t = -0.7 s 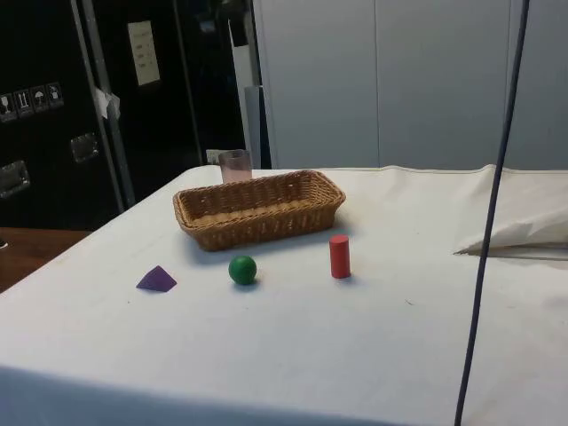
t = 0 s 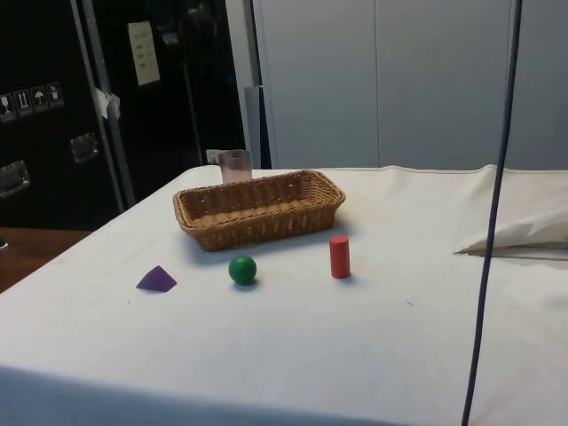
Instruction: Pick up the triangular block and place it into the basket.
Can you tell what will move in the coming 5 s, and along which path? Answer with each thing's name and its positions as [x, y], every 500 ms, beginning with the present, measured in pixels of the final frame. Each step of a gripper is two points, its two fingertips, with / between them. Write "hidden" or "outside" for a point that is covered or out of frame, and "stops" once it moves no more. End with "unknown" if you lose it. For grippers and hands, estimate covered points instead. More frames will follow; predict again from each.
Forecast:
robot gripper: [178, 71]/[206, 51] [160, 95]/[188, 73] [141, 119]/[170, 95] [134, 147]/[162, 121] [127, 183]/[154, 154] [122, 223]/[149, 190] [130, 259]/[158, 225] [135, 280]/[167, 245] [134, 281]/[167, 247] [132, 288]/[168, 254] [134, 290]/[167, 260]

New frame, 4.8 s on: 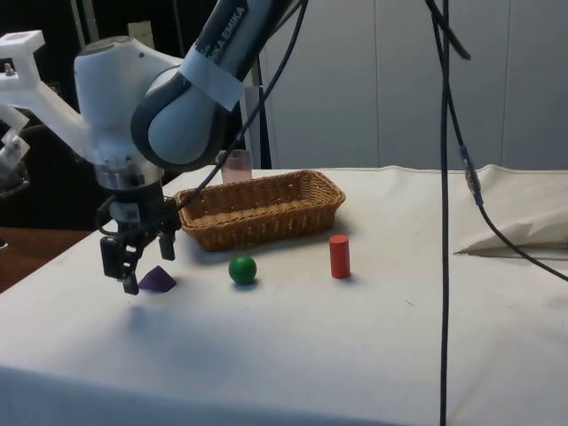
purple triangular block: [157, 280] [156, 279] [154, 278] [157, 245] [159, 211] [166, 183] [194, 175] [218, 168] [241, 180] [252, 192] [259, 199]
robot gripper: [131, 292]/[169, 258] [138, 286]/[163, 263] [144, 280]/[158, 268] [146, 247]/[160, 235] [148, 214]/[163, 203] [156, 186]/[171, 175] [186, 177]/[198, 167] [211, 170]/[222, 161] [235, 183]/[245, 173] [245, 194]/[255, 185] [239, 202]/[260, 183]

